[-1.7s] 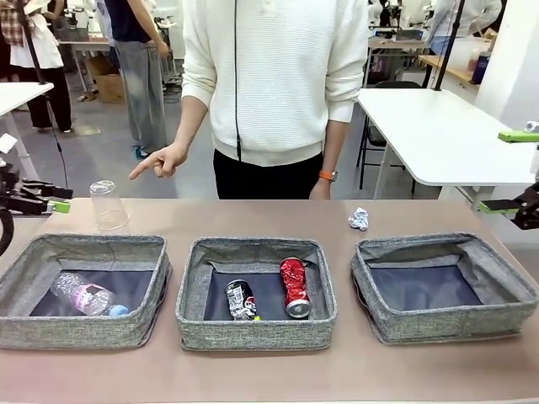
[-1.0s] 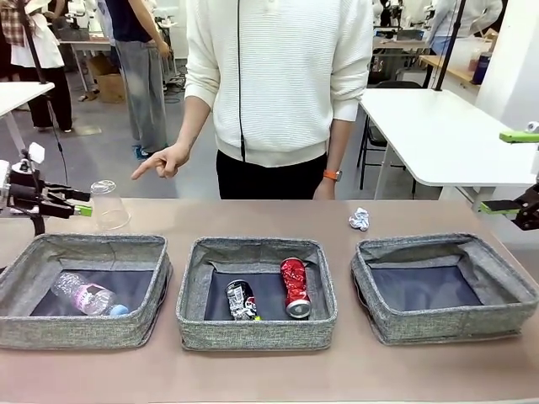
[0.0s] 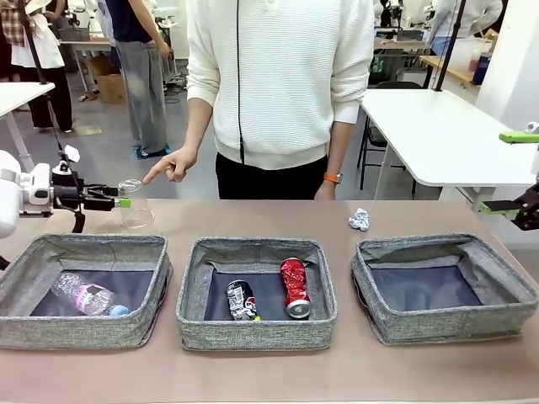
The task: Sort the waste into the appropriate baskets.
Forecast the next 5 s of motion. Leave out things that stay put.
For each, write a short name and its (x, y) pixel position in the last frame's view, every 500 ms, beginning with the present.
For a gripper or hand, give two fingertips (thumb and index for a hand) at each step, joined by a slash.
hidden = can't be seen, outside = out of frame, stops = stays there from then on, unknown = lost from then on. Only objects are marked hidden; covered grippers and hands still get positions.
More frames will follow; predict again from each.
clear plastic cup: (135, 205) (124, 198) (114, 191) (104, 184) (94, 177) (83, 170) (73, 163) (67, 160) (78, 169) (81, 169) (81, 165)
hand on the left: (174, 177)/(144, 183) (175, 181)/(148, 188) (177, 185)/(153, 193) (178, 189)/(157, 197) (179, 194)/(162, 202) (180, 198)/(166, 206) (181, 202)/(171, 211) (183, 205)/(175, 215) (188, 205)/(181, 215) (198, 204)/(192, 215) (209, 204)/(203, 214)
hand on the right: (315, 203)/(322, 213) (311, 203)/(317, 213) (306, 203)/(313, 213) (302, 202)/(308, 213) (297, 202)/(304, 212) (293, 202)/(299, 212) (288, 202)/(295, 212) (285, 202)/(292, 212) (289, 203)/(296, 213) (298, 203)/(305, 213) (305, 203)/(312, 213)
robot's left gripper: (127, 204)/(123, 192) (140, 204)/(135, 193) (144, 210)/(141, 201) (142, 209)/(141, 206) (125, 205)/(125, 204) (84, 171)/(85, 172) (84, 171)/(85, 172) (67, 161)/(69, 162) (82, 175)/(83, 175) stops

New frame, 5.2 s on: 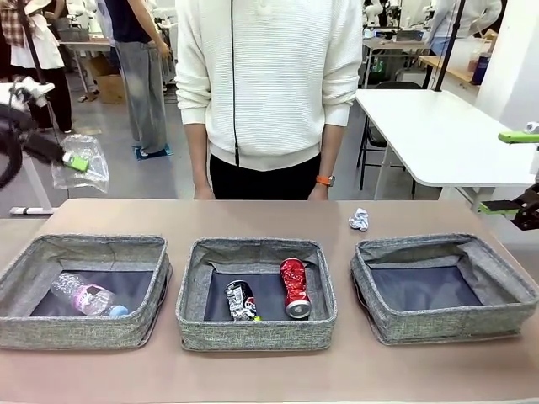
clear plastic cup: (81, 163) (94, 112) (114, 127) (127, 130) (178, 130) (209, 120) (230, 105) (244, 95) (248, 93) (252, 92) (253, 92)
hand on the left: (213, 204)/(207, 214) (213, 203)/(207, 213) (214, 205)/(208, 215) (215, 205)/(209, 215) (214, 205)/(208, 215) (214, 205)/(209, 215) (214, 205)/(208, 215) (216, 204)/(209, 214) (218, 202)/(210, 211) (221, 199)/(211, 209) (201, 194)/(183, 205)
robot's left gripper: (85, 167)/(86, 169) (108, 107)/(107, 111) (127, 126)/(125, 130) (133, 128)/(130, 132) (204, 133)/(196, 135) (228, 105)/(219, 106) (249, 104)/(240, 106) (265, 84)/(257, 87) stops

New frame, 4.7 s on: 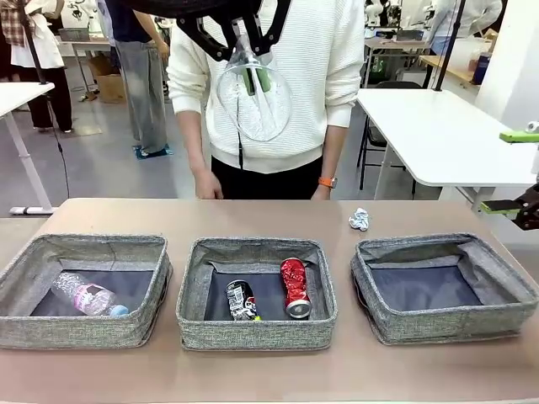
clear plastic cup: (253, 92) (253, 92) (253, 92) (189, 120) (42, 229) (43, 248) (74, 267) (105, 274) (124, 271) stops
hand on the left: (221, 199)/(211, 208) (188, 191)/(164, 202) (154, 183)/(117, 197) (156, 183)/(118, 197) (157, 184)/(119, 198) (158, 185)/(122, 199) (160, 185)/(124, 199) (168, 183)/(141, 193) (179, 183)/(163, 191) (190, 191)/(178, 200) (200, 199)/(192, 209)
robot's left gripper: (268, 86)/(260, 88) (269, 86)/(260, 88) (269, 86)/(260, 88) (216, 109)/(208, 111) (15, 233)/(6, 235) (38, 241)/(31, 245) (74, 222)/(35, 247) (85, 208)/(38, 239) (98, 187)/(58, 227) (23, 87)/(35, 153) outside

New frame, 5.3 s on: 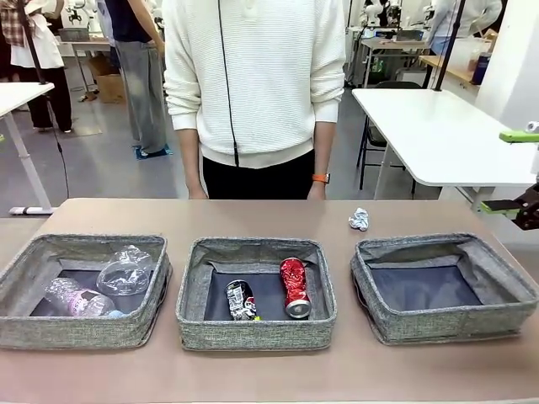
hand on the left: (206, 204)/(200, 214) (211, 204)/(204, 214) (217, 203)/(210, 213) stops
hand on the right: (307, 202)/(313, 212) (312, 199)/(321, 205) (327, 165)/(346, 186) (330, 167)/(351, 189) (329, 167)/(350, 189) (327, 167)/(348, 189) (326, 167)/(347, 190) (327, 167)/(348, 190) (326, 167)/(347, 190) stops
robot's right gripper: (485, 204)/(499, 140) (485, 204)/(499, 140) (485, 204)/(499, 140) (485, 204)/(499, 140) (440, 220)/(432, 169) (409, 241)/(374, 224) (409, 229)/(374, 214) (398, 207)/(366, 204) (378, 224)/(349, 219) (381, 225)/(352, 220) (378, 222)/(350, 218)

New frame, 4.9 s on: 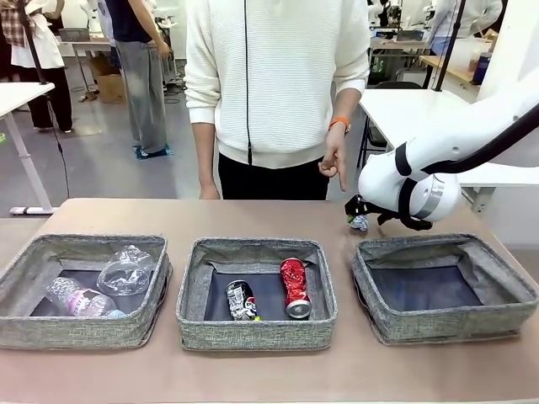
crumpled white paper ball: (360, 221) (360, 221) (360, 221) (361, 220) (375, 214) (427, 191) (444, 186) (439, 171) (401, 102) (334, 36) (281, 46)
hand on the left: (219, 202)/(211, 212) (219, 202)/(211, 212) (218, 202)/(210, 212) (217, 202)/(209, 212) (214, 203)/(207, 213) (206, 205)/(199, 215) (201, 205)/(195, 215) (202, 206)/(196, 216) (210, 206)/(203, 216) (217, 204)/(211, 214) (219, 204)/(213, 214)
hand on the right: (323, 167)/(344, 190) (322, 167)/(343, 190) (323, 167)/(344, 190) (323, 168)/(344, 190) (321, 172)/(341, 193) (314, 193)/(325, 205) (310, 202)/(316, 211) (310, 203)/(317, 212) (315, 203)/(321, 213) (319, 203)/(325, 213) (320, 203)/(326, 213)
robot's right gripper: (379, 222)/(351, 217) (361, 221)/(359, 221) (365, 220)/(355, 219) (363, 219)/(360, 219) (372, 213)/(369, 213) (438, 187)/(434, 187) (439, 196)/(435, 195) (441, 190)/(437, 190) (402, 90)/(398, 90) (307, 53)/(301, 53) (238, 84)/(232, 85)

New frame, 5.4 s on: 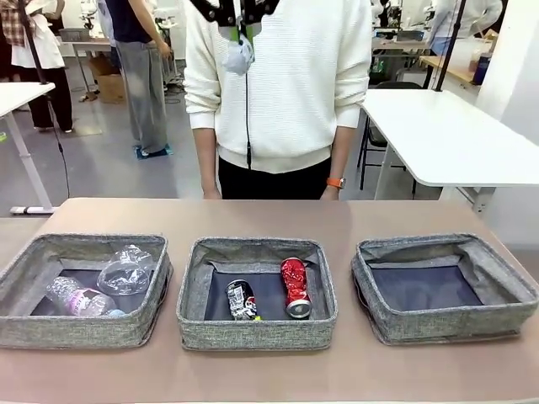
crumpled white paper ball: (239, 55) (252, 35) (250, 40) (250, 40) (250, 40) (250, 40) (250, 40) (251, 39) (340, 41) (433, 113) (472, 220)
hand on the right: (320, 203)/(327, 213) (321, 203)/(327, 213) (321, 203)/(327, 213) (319, 192)/(323, 201) (317, 182)/(319, 190) (343, 166)/(345, 181) (372, 173)/(401, 189) (379, 174)/(414, 189) stops
robot's right gripper: (253, 60)/(247, 61) (265, 42)/(259, 43) (263, 46)/(258, 47) (264, 46)/(258, 47) (264, 46)/(258, 47) (264, 46)/(258, 47) (264, 46)/(258, 47) (264, 46)/(258, 47) (337, 42)/(332, 42) (451, 108)/(446, 107) (469, 222)/(465, 220)

